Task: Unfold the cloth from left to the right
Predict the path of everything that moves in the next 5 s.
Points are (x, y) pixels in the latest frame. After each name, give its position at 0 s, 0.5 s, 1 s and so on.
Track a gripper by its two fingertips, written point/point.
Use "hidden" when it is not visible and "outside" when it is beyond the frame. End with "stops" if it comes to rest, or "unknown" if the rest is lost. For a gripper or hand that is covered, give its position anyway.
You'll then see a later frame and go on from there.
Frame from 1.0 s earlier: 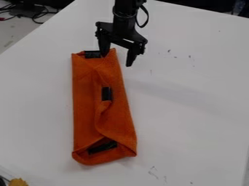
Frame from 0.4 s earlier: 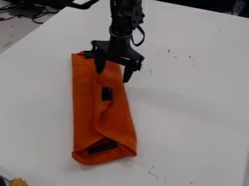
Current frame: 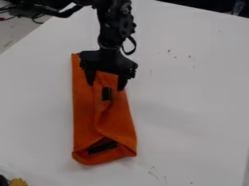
orange cloth: (102, 111) (102, 111) (102, 111) (102, 111) (102, 111) (102, 111) (102, 111) (103, 109) (106, 106) (108, 103) (112, 101)
black robot gripper: (91, 86)/(120, 90) (93, 92)/(119, 95) (95, 95)/(116, 97) (96, 96)/(115, 98) (97, 97)/(113, 99) (99, 98)/(112, 100) (100, 99)/(110, 101) (111, 93)/(120, 96) (130, 84)/(137, 86) (146, 78)/(154, 80) (151, 83)/(167, 83)

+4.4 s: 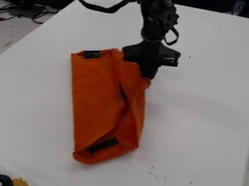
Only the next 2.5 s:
orange cloth: (108, 103) (111, 102) (114, 100) (119, 98) (127, 97) (127, 97)
black robot gripper: (145, 77)/(151, 79) (150, 82)/(164, 82) (155, 87)/(178, 85) (162, 87)/(189, 84) (169, 77)/(197, 79) (175, 72)/(201, 81)

